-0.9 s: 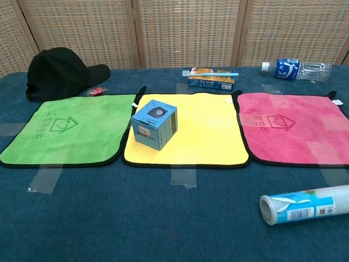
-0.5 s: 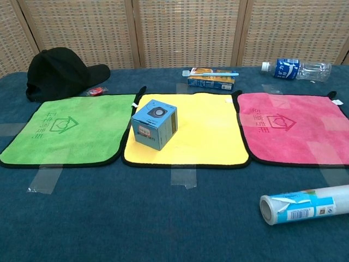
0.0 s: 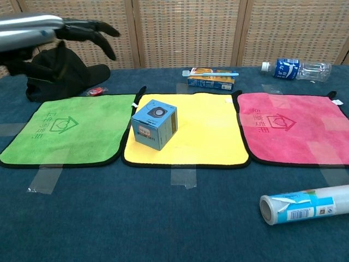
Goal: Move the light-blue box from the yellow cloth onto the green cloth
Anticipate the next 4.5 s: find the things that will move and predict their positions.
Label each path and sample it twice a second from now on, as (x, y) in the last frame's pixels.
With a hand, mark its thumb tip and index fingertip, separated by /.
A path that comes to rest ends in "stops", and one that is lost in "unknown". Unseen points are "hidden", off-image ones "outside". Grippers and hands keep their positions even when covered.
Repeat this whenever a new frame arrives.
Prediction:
light-blue box: (155, 124) (155, 124) (155, 124) (148, 123) (134, 120) (115, 116) (95, 113) (66, 111) (62, 112) (62, 112)
five-fingered robot hand: (62, 43)/(115, 59) (145, 91)/(172, 108) (168, 121)/(181, 137) (162, 122)/(164, 140) (149, 123)/(147, 137) (129, 119)/(127, 133) (109, 116)/(107, 129) (76, 111)/(76, 124) (69, 101)/(94, 106) (9, 74)/(24, 4)

